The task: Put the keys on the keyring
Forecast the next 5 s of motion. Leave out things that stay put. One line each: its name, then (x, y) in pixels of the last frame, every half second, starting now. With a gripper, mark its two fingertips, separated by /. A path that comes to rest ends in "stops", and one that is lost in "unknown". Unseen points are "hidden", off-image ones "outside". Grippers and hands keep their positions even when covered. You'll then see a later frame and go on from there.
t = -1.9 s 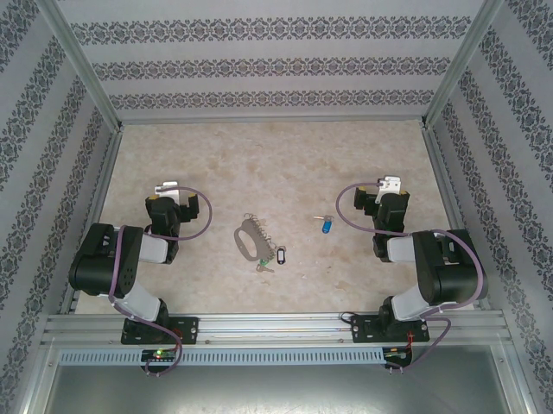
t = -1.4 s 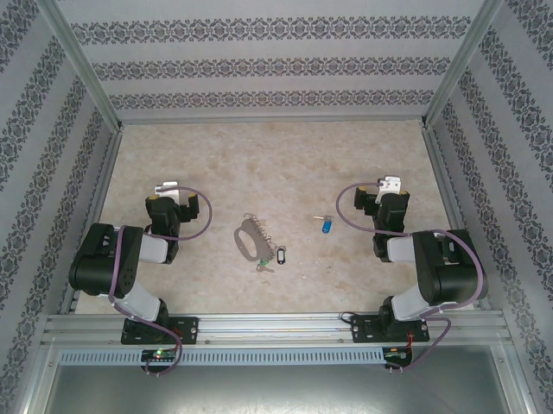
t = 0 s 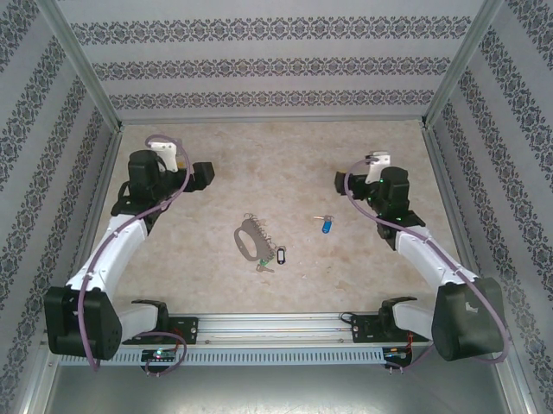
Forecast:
robot's left gripper: (184, 165)/(211, 166) (236, 204)/(253, 206) (239, 208)/(250, 209) (237, 211)/(247, 213) (238, 213)/(249, 216) (244, 213)/(256, 217) (247, 212)/(258, 216) (249, 210)/(260, 215) (251, 211)/(259, 215) (248, 212)/(254, 216) (241, 214)/(247, 217)
robot's right gripper: (341, 172)/(370, 170) (318, 196)/(343, 194) (315, 200)/(339, 197) (310, 198)/(334, 194) (310, 196)/(334, 191) (311, 194)/(335, 189) (311, 194)/(335, 188) (312, 193)/(336, 186) stops

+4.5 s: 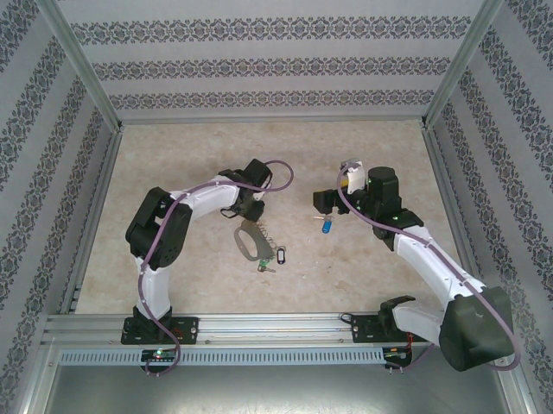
metal keyring holder with rings and tags: (256, 242) (253, 243) (252, 245) (252, 245) (252, 245) (252, 245) (252, 245) (252, 245) (251, 248) (250, 246) (249, 228)
robot's left gripper: (248, 212)/(254, 216) (242, 213)/(248, 217) (237, 214)/(245, 218) (229, 215)/(242, 217) (229, 213)/(240, 213) (232, 213)/(243, 212) (234, 216)/(243, 216) (236, 220)/(243, 219) (236, 223)/(239, 223) (235, 219)/(235, 219) (244, 202)/(244, 202)

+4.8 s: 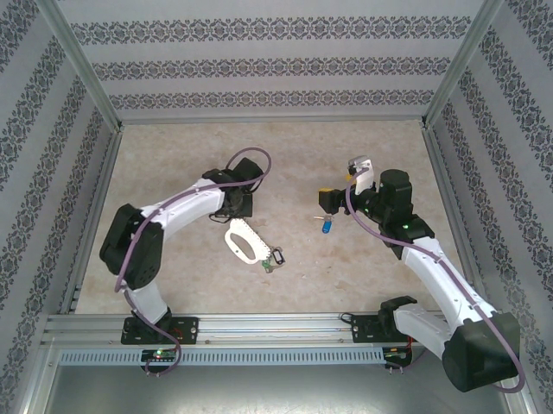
metal keyring holder with rings and tags: (249, 242) (249, 211) (261, 205) (272, 201) (274, 208) (276, 214) (278, 214) (281, 212) (282, 213) stops
robot's left gripper: (236, 212)/(237, 212) (254, 194)/(255, 194) (272, 189)/(272, 189) (278, 186)/(278, 187) (279, 188)/(279, 188) (279, 190)/(279, 190) (278, 191)/(279, 194) (261, 186)/(264, 197) (265, 200)/(267, 213) (269, 204)/(270, 212) (270, 207)/(270, 208)
robot's right gripper: (320, 190)/(345, 178) (314, 195)/(334, 180) (287, 212)/(294, 196) (281, 204)/(283, 194) (275, 206)/(277, 195) (274, 202)/(275, 195) (274, 199)/(274, 199) (279, 202)/(280, 201) (275, 205)/(275, 204) (273, 204)/(273, 204) (274, 209)/(279, 197)

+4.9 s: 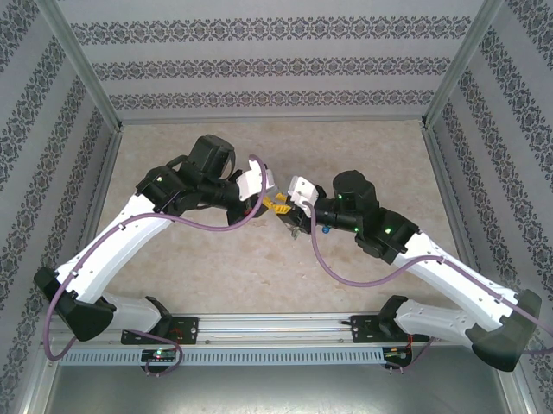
metal keyring holder with rings and tags: (283, 216) (277, 223) (271, 229) (274, 225) (276, 221) (279, 217) (279, 217) (279, 217) (277, 220) (274, 226) (272, 229)
robot's right gripper: (273, 207)/(276, 200) (279, 214)/(285, 201) (278, 207)/(283, 196) (275, 210)/(277, 202) (276, 208)/(277, 207) (281, 202)/(281, 201) (279, 207)/(279, 207) (278, 208)/(278, 208) (278, 208)/(278, 208) (278, 208)/(278, 207) (300, 203)/(311, 185)

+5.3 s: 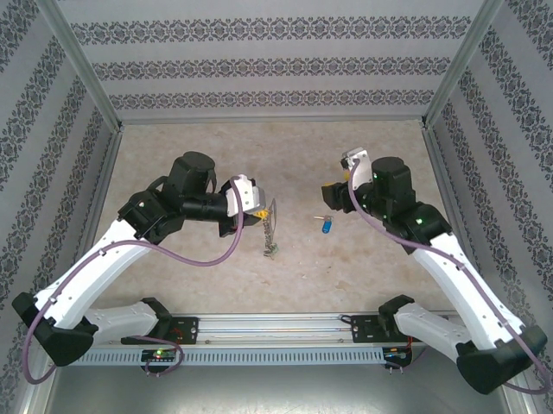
metal keyring holder with rings and tags: (270, 227) (265, 234) (260, 232) stops
robot's left gripper: (267, 213)/(267, 213) (263, 216)/(263, 217) (259, 215)/(259, 215) (257, 210)/(257, 210) stops
robot's right gripper: (324, 186)/(343, 178) (328, 212)/(350, 210) (320, 221)/(342, 219) (316, 220)/(337, 218) (319, 223)/(337, 222) (324, 219)/(338, 219) (323, 218)/(331, 217) (316, 216)/(321, 216) (316, 215)/(324, 214) stops

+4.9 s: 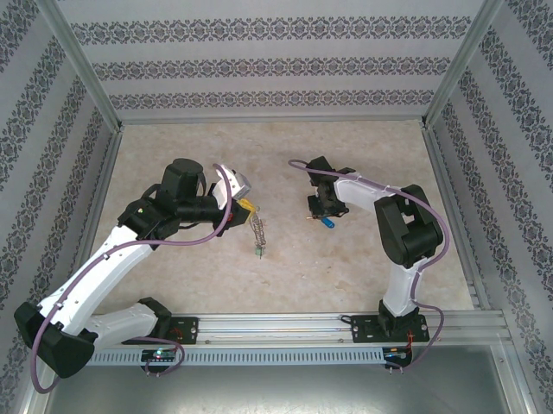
metal keyring holder with rings and tags: (257, 229) (257, 229) (258, 230) (257, 234) (255, 241) (250, 245) (246, 241) stops
key with blue tag: (323, 221) (324, 223) (325, 224) (308, 216) (297, 223) (294, 242) stops
robot's left gripper: (254, 210)/(254, 210) (254, 210)/(254, 210) (254, 210)/(254, 210) (255, 215)/(255, 215) (246, 222)/(246, 222) (245, 223)/(245, 224) (244, 223)/(244, 224) (240, 223)/(240, 224) stops
robot's right gripper: (318, 214)/(326, 213) (322, 216)/(326, 215) (326, 215)/(326, 215) (310, 199)/(311, 199) (291, 215)/(291, 215) (286, 234)/(290, 231) (284, 227)/(292, 222) (284, 237)/(292, 232) stops

